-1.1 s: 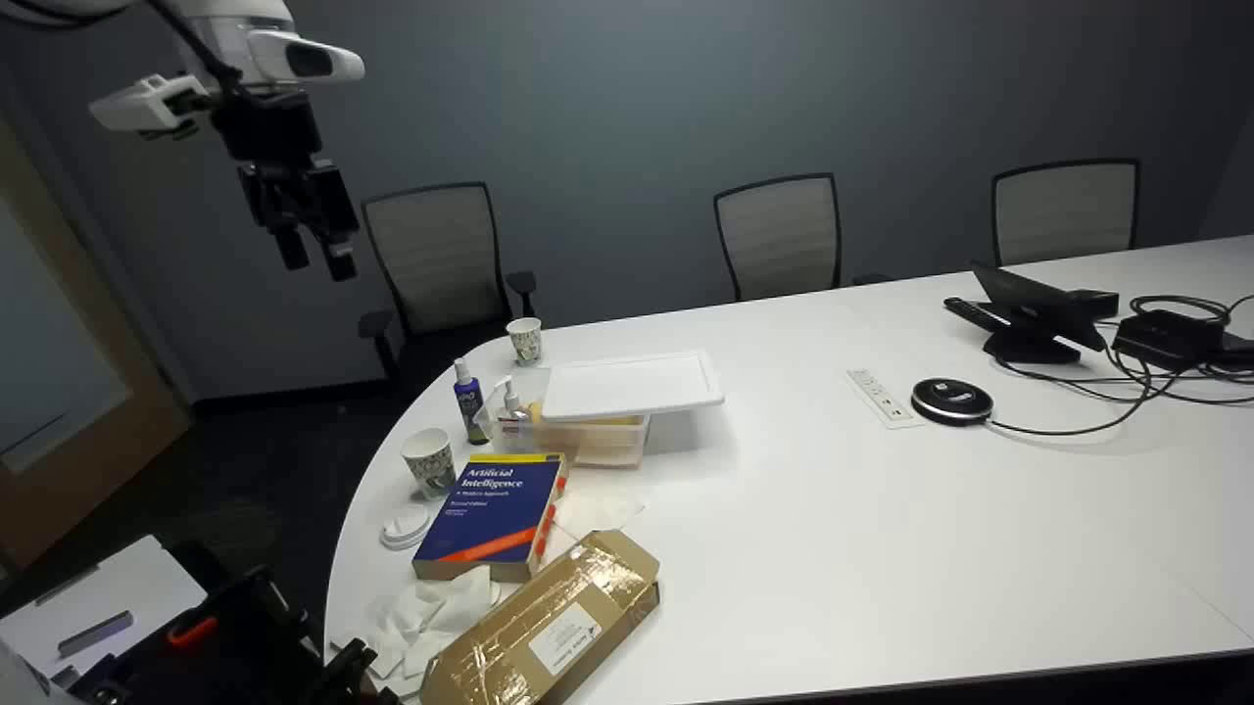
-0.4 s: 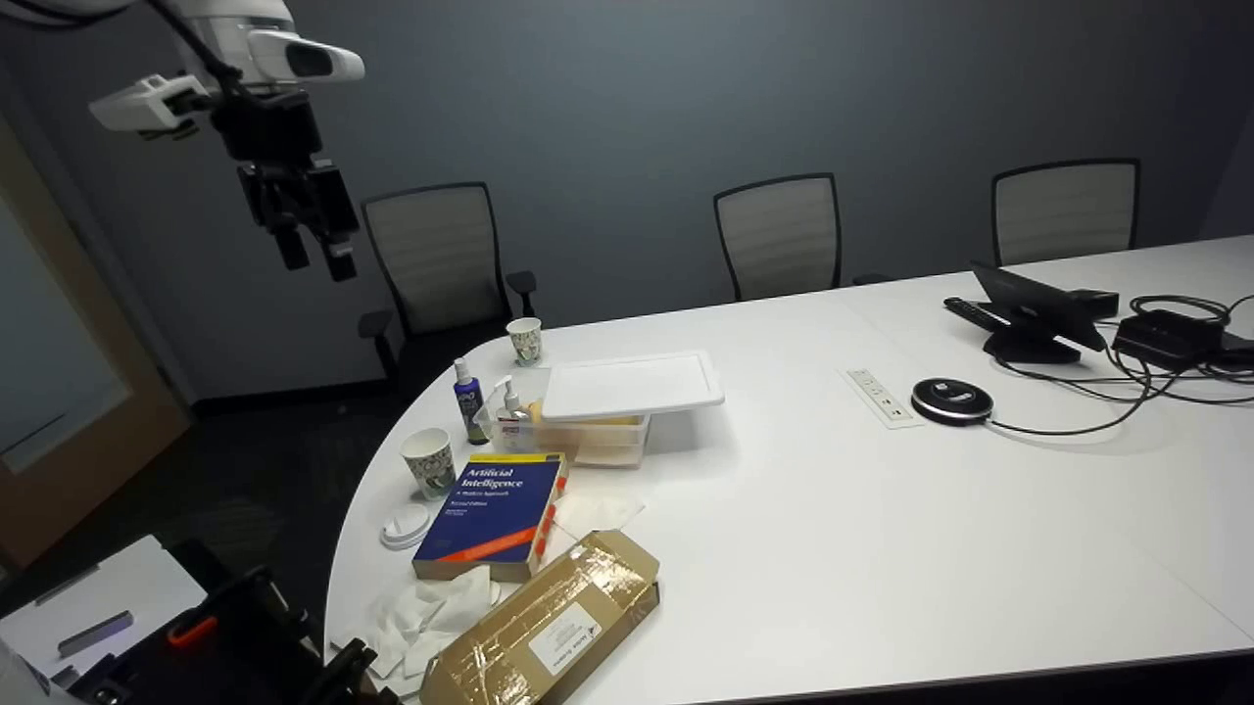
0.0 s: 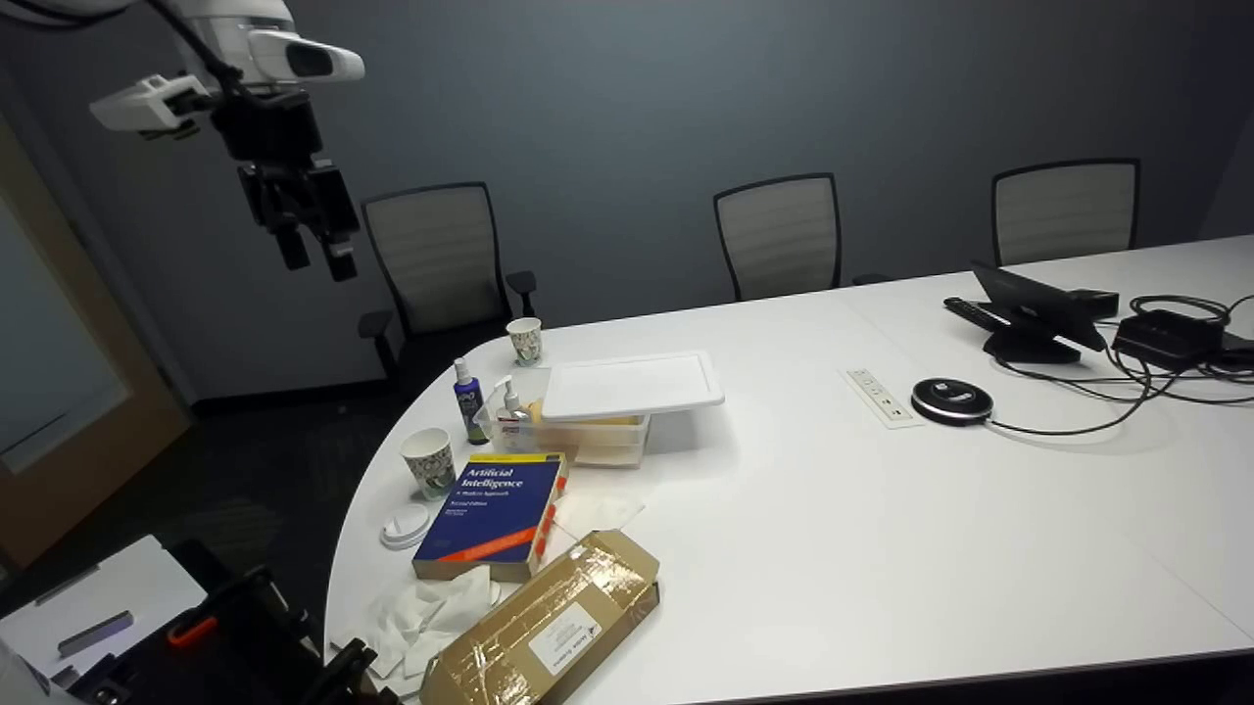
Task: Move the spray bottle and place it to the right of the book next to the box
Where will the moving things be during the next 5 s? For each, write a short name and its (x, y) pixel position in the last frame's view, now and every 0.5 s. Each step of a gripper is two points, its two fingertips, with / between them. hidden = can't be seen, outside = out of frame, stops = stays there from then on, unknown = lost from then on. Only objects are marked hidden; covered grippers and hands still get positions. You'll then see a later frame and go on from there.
blue spray bottle: (470, 405) (470, 405) (470, 405) (470, 405) (470, 405) (470, 405) (470, 405) (471, 406) (472, 409) (472, 378) (492, 326)
gripper: (350, 276)/(305, 266) (378, 277)/(344, 266) (424, 290)/(405, 276) (466, 329)/(447, 315) (453, 352)/(435, 339) (464, 371)/(446, 357) (476, 377)/(458, 363) (476, 381)/(466, 373) (473, 383)/(467, 378) (472, 362)/(467, 358) (486, 297)/(483, 292)

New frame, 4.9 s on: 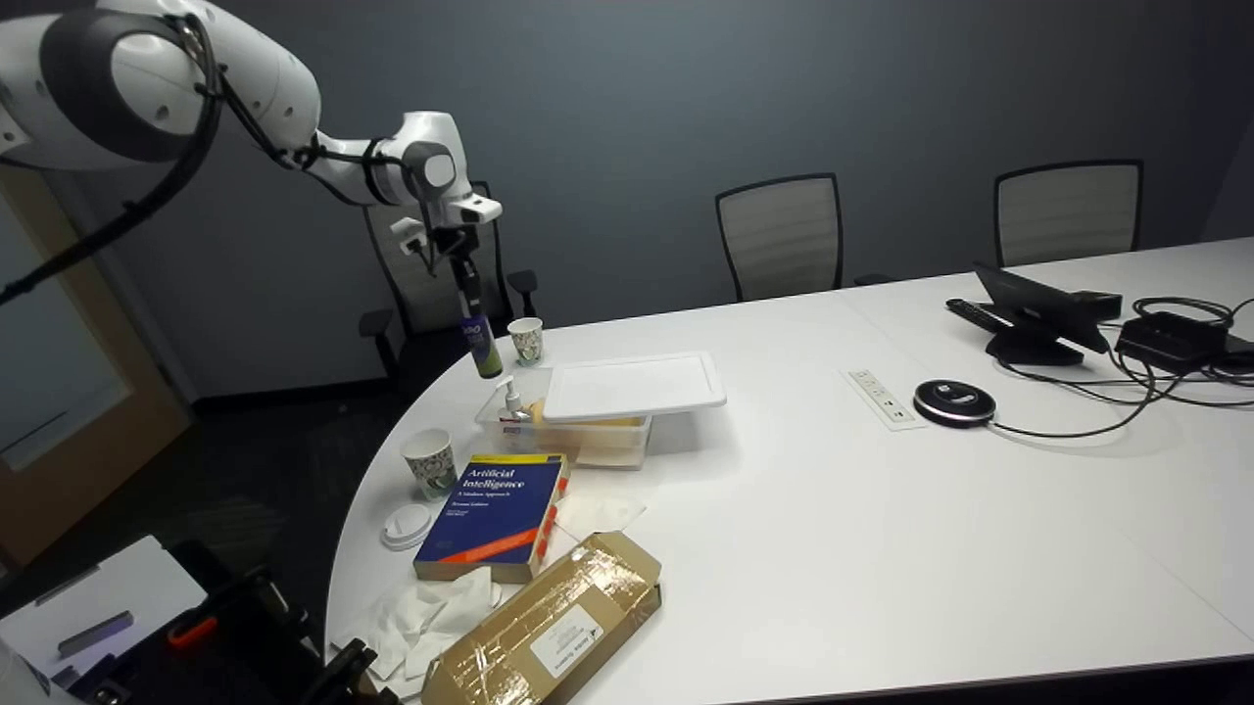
blue spray bottle: (480, 339) (528, 296) (598, 304) (640, 364) (656, 421) (658, 446) (659, 472) (660, 495) stops
gripper: (477, 315)/(474, 310) (523, 264)/(522, 258) (589, 270)/(590, 261) (632, 333)/(636, 322) (651, 393)/(657, 380) (656, 434)/(664, 420) (655, 465)/(663, 451) (655, 477)/(664, 462) (646, 468)/(669, 433) (609, 395)/(637, 363) (528, 329)/(555, 304)

